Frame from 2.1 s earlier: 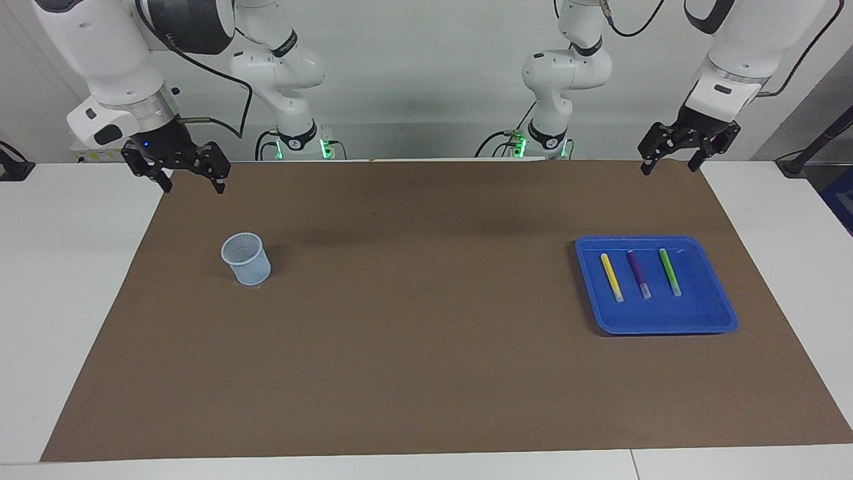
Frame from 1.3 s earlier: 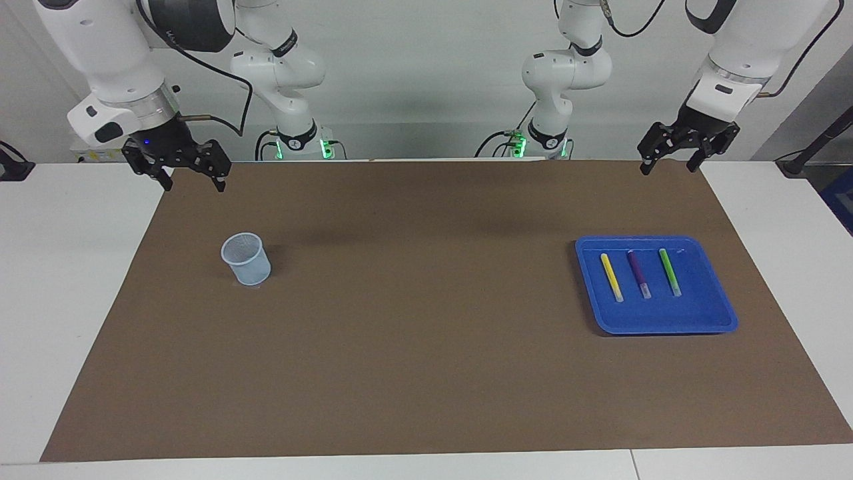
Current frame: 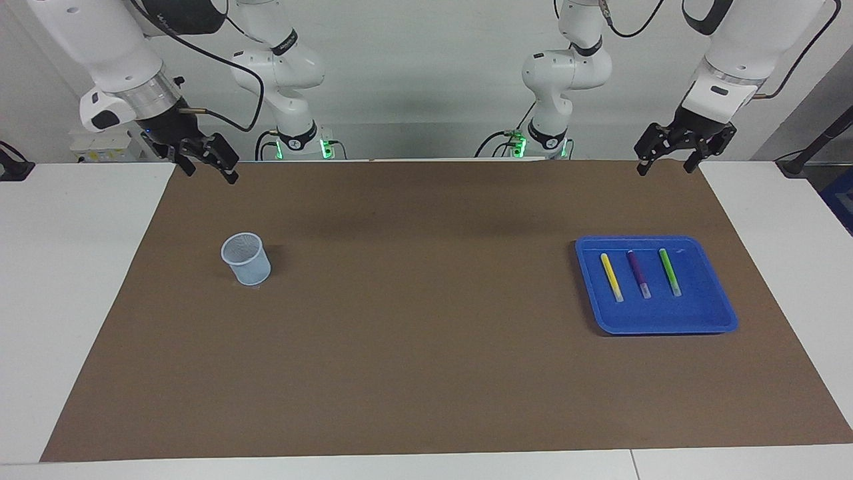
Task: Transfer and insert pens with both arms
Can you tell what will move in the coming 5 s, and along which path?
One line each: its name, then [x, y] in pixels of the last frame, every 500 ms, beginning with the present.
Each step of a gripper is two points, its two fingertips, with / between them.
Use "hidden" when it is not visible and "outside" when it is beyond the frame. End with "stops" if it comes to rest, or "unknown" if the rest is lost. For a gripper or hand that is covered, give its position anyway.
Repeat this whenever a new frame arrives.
robot's left gripper: [644, 171]/[687, 168] [642, 172]/[685, 169] [639, 175]/[682, 172] [628, 193]/[669, 190] [619, 216]/[657, 213] [618, 244]/[653, 240] [609, 266]/[642, 262] [603, 278]/[634, 275] [603, 283]/[630, 281] [607, 286]/[621, 285] [609, 286]/[615, 285]
robot's right gripper: [193, 173]/[232, 180] [204, 172]/[246, 176] [206, 175]/[250, 176] [236, 172]/[281, 168] [252, 171]/[296, 165] [269, 167]/[310, 157] [271, 168]/[312, 159] [279, 162]/[320, 149] [266, 169]/[307, 150] [268, 168]/[309, 149] [281, 168]/[322, 149]

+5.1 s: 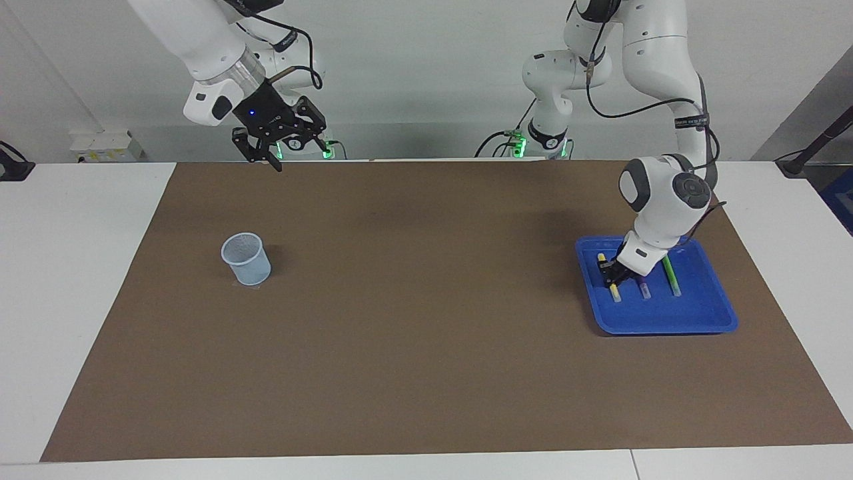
yellow pen: [609, 277] [614, 262] [595, 237] [567, 216] [540, 195] [522, 184] [516, 181] stops
robot's left gripper: [609, 285]/[615, 285] [614, 270]/[620, 269] [599, 244]/[602, 240] [573, 220]/[573, 214] [543, 201]/[542, 195] [530, 194]/[528, 187] [521, 189]/[519, 183] stops
robot's right gripper: [282, 168]/[323, 149] [297, 181]/[336, 161] [336, 172]/[374, 157] [375, 165]/[412, 154] [420, 163]/[454, 151] [470, 170]/[503, 158] [494, 174]/[527, 160] [497, 181]/[520, 171] [505, 181]/[514, 178] stops

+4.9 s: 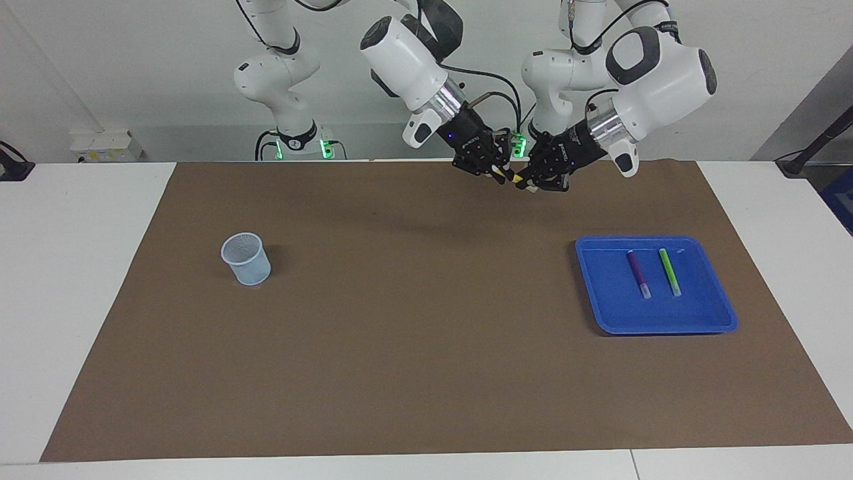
yellow pen: [514, 179] [513, 179] [494, 194] [416, 210] [321, 207] [256, 220] [233, 239] [238, 243] [243, 253] [247, 261] [247, 261]
robot's left gripper: [520, 187]/[518, 181] [520, 188]/[517, 177] [521, 184]/[517, 166] [519, 177]/[525, 164] [548, 177]/[562, 174] [600, 184]/[616, 184] [628, 212]/[642, 211] [636, 240]/[653, 239] [639, 263]/[660, 262] [638, 277]/[662, 275] [635, 283]/[656, 282]
robot's right gripper: [506, 181]/[513, 178] [505, 182]/[512, 180] [486, 198]/[493, 195] [407, 219]/[414, 216] [315, 213]/[322, 209] [260, 227]/[266, 222] [237, 244]/[243, 239] [241, 246]/[247, 241] [237, 249]/[249, 239] [241, 251]/[262, 235] [274, 242]/[295, 228]

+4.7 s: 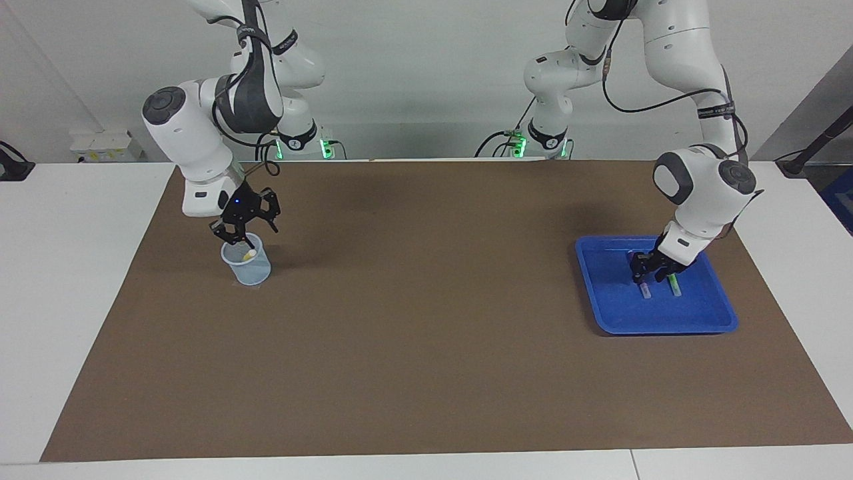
purple pen: [638, 275] [638, 275] [640, 275] [643, 270] [637, 255] [610, 233] [577, 206] [550, 182] [543, 177] stops
robot's left gripper: [638, 281]/[659, 280] [633, 283]/[654, 282] [640, 282]/[648, 281] [640, 278]/[646, 278] [639, 265]/[645, 263] [613, 240]/[615, 236] [584, 217]/[584, 211] [553, 191]/[553, 185] [547, 185]/[546, 179] stops
robot's right gripper: [254, 246]/[276, 232] [291, 237]/[312, 224] [345, 223]/[365, 213] [395, 209]/[414, 200] [425, 205]/[445, 197] [447, 205]/[469, 197] [483, 199]/[505, 189] [518, 178]/[542, 164] [529, 177]/[551, 164] [535, 177]/[545, 171] [537, 177]/[543, 173]

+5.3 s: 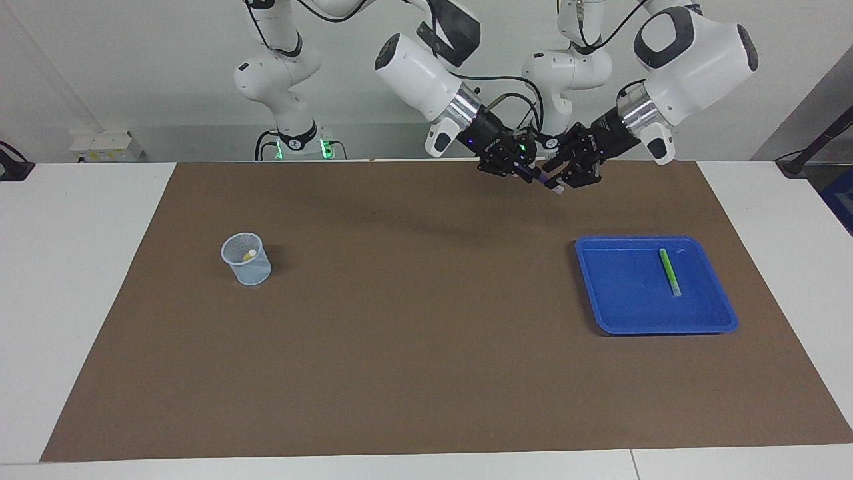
purple pen: [540, 177] [494, 200] [410, 211] [318, 214] [246, 220] [237, 234] [244, 245] [248, 260] stops
green pen: [670, 272] [670, 272] [670, 272] [670, 272] [670, 272] [670, 272] [670, 272] [672, 272] [672, 270] [658, 266] [637, 250]
robot's left gripper: [549, 186]/[546, 171] [557, 184]/[557, 171] [602, 180]/[614, 176] [642, 188]/[661, 187] [669, 226]/[689, 226] [667, 258]/[687, 260] [671, 271]/[692, 273] [671, 279]/[691, 281] [677, 282]/[684, 283] [667, 276]/[673, 275] [643, 262]/[647, 259]
robot's right gripper: [534, 180]/[541, 176] [490, 204]/[497, 201] [412, 218]/[419, 214] [307, 219]/[314, 214] [249, 225]/[255, 220] [239, 237]/[244, 232] [241, 243]/[249, 235] [253, 242]/[269, 228] [293, 231]/[310, 219] [323, 222]/[344, 210] [357, 211]/[378, 202]

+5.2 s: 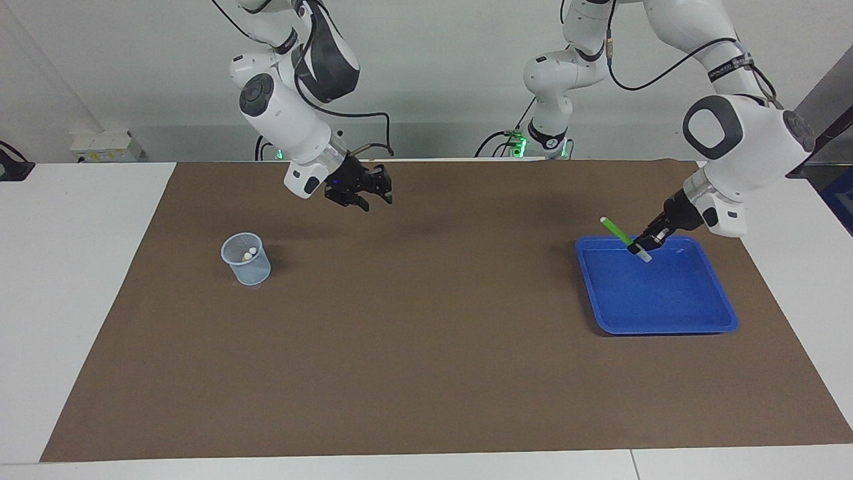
green pen: [626, 240] [587, 215] [550, 192] [533, 180] [530, 175] [529, 173] [530, 171] [531, 170] [530, 170] [508, 182] [487, 194]
robot's left gripper: [634, 251]/[636, 247] [597, 224]/[597, 219] [557, 203]/[556, 197] [541, 191]/[539, 185] [538, 186]/[538, 180] [538, 184]/[537, 178] [539, 182]/[538, 175] [539, 181]/[538, 175] [539, 180]/[538, 174] [539, 182]/[538, 170] [546, 186]/[543, 155]
robot's right gripper: [369, 209]/[391, 201] [424, 197]/[443, 191] [459, 185]/[477, 178] [505, 168]/[524, 158] [516, 177]/[532, 169] [519, 176]/[532, 170] [519, 176]/[532, 170] [520, 175]/[532, 170] [524, 174]/[531, 171] [524, 174]/[531, 171] [505, 190]/[511, 187]

